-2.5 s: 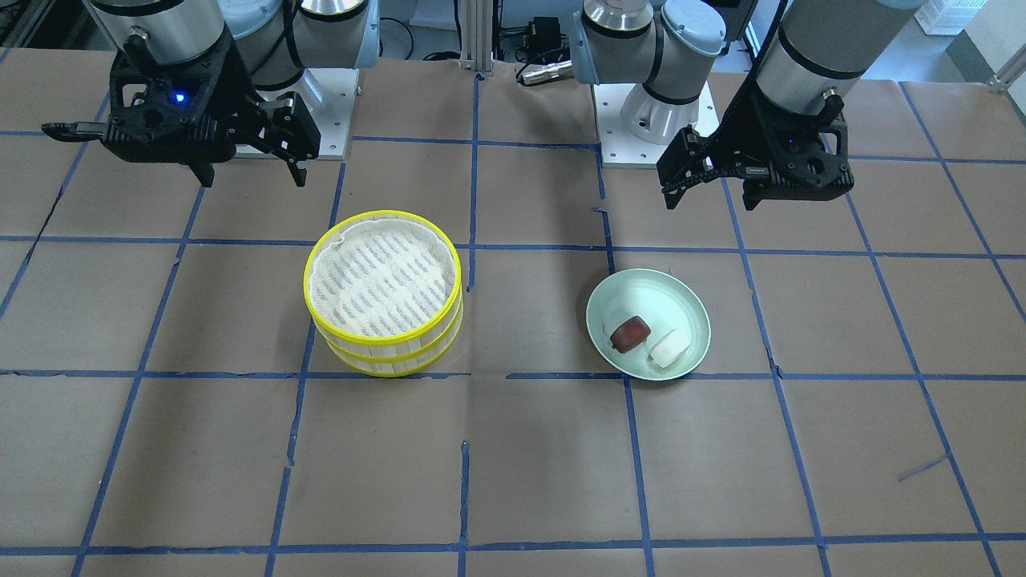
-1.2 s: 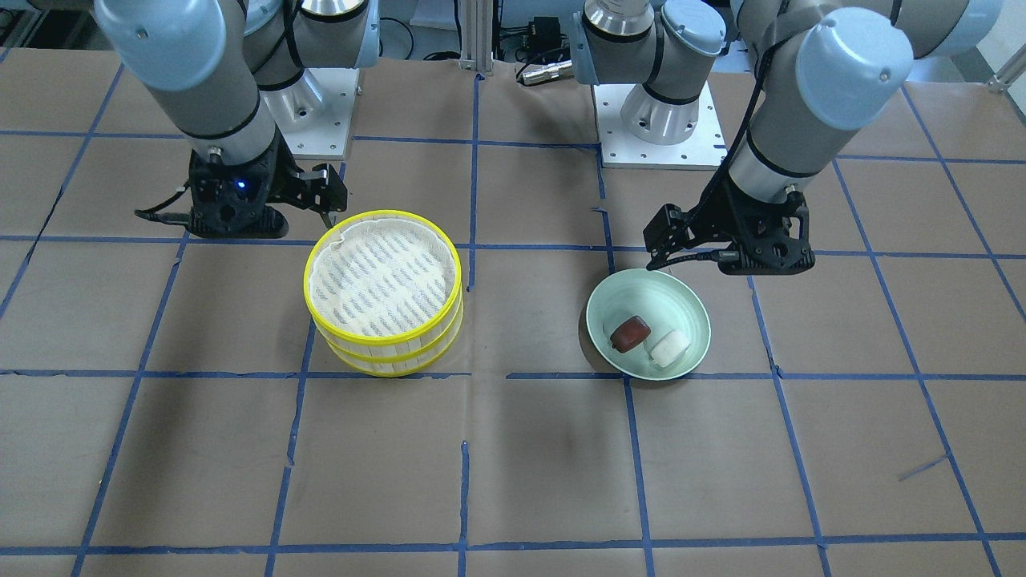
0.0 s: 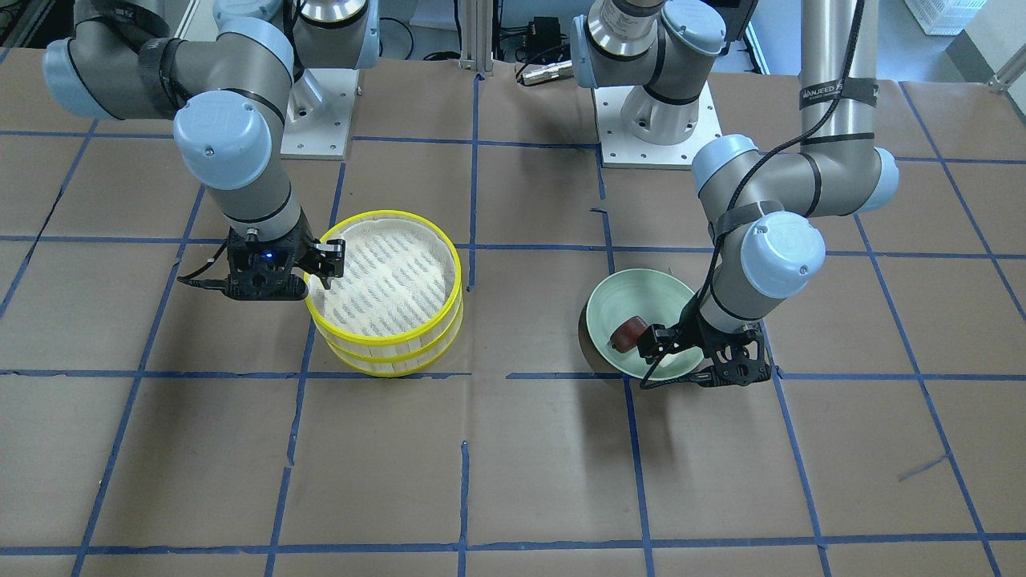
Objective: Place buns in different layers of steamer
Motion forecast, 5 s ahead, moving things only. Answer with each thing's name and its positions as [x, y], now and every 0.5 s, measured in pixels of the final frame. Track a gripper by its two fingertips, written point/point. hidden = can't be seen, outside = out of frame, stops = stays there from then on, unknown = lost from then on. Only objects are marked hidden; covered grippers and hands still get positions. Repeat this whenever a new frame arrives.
yellow-rimmed steamer layer: [383, 285] [376, 288] [368, 291] [332, 289] [284, 284] [235, 280] [227, 278] [234, 278] [250, 278] [270, 279] [365, 282]
white bun: hidden hidden hidden hidden hidden [648, 332] hidden hidden hidden [407, 316] hidden
robot's left gripper: [701, 352]/[648, 357] [705, 353]/[662, 361] [701, 351]/[662, 360] [681, 350]/[661, 354] [677, 353]/[674, 354] [675, 341]/[673, 341] [551, 306]/[548, 306] [431, 302]/[428, 303] [428, 298]/[395, 310] [526, 331]/[466, 345] [641, 347]/[585, 356]
robot's right gripper: [331, 282]/[281, 282] [307, 284]/[298, 284] [302, 285]/[296, 285] [229, 287]/[223, 287] [150, 288]/[144, 289] [146, 288]/[140, 289] [149, 286]/[143, 287] [149, 286]/[144, 287] [150, 286]/[144, 287] [193, 286]/[187, 287] [289, 282]/[283, 282]

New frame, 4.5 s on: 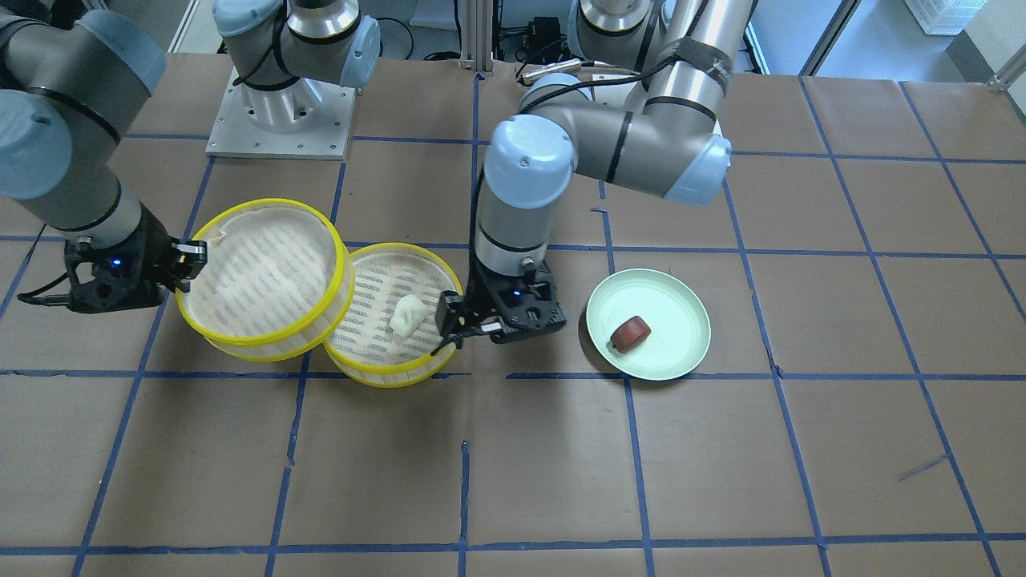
yellow-rimmed steamer layer: [265, 279] [359, 282] [388, 284] [386, 286] stops
brown bun: [630, 333] [630, 333] [630, 338] [633, 333] [637, 327] [638, 322] [621, 318] [603, 315] [547, 305] [481, 294] [432, 288]
robot's left gripper: [515, 327]/[456, 341] [637, 348]/[581, 357] [658, 333]/[604, 341] [645, 329]/[615, 333] [638, 332]/[632, 333] [640, 311]/[635, 312] [606, 301]/[600, 302] [600, 301]/[595, 302] [568, 302]/[562, 304] [498, 289]/[492, 291] [425, 277]/[417, 280]
robot's right gripper: [187, 286]/[181, 287] [284, 282]/[279, 283] [310, 284]/[304, 284] [310, 290]/[305, 291] [305, 291]/[299, 291] [307, 292]/[301, 292] [308, 293]/[303, 293] [310, 293]/[304, 293] [317, 292]/[293, 294] [308, 269]/[234, 273] [283, 206]/[195, 211]

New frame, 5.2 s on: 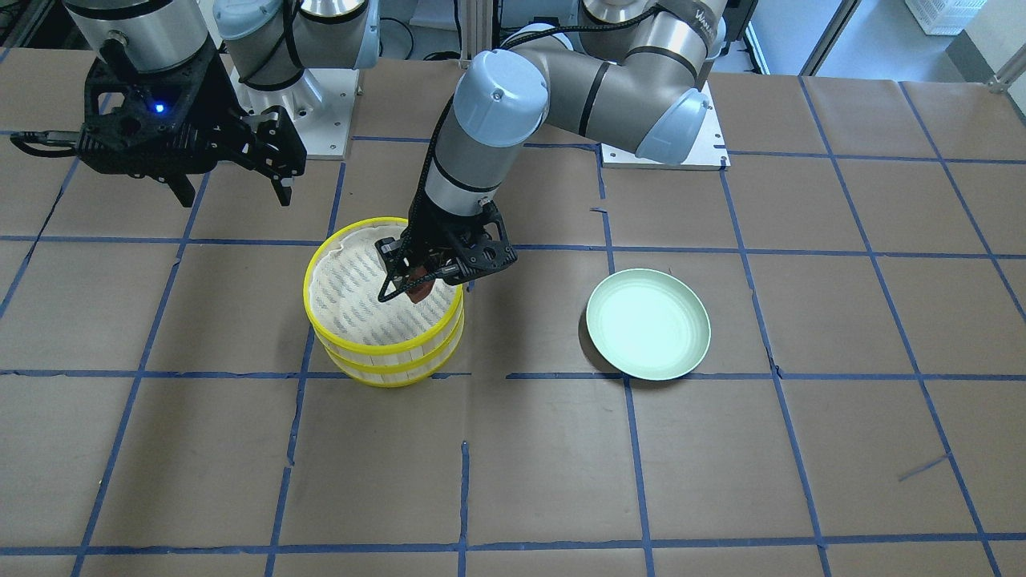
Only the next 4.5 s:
brown bun: [420, 288] [415, 279] [410, 269] stops
robot's left gripper: [423, 277]/[400, 284] [432, 268]/[377, 287] [483, 294]/[419, 302] [633, 310]/[565, 307] [729, 251]/[658, 247] [758, 205]/[686, 206] [755, 203]/[682, 204] stops

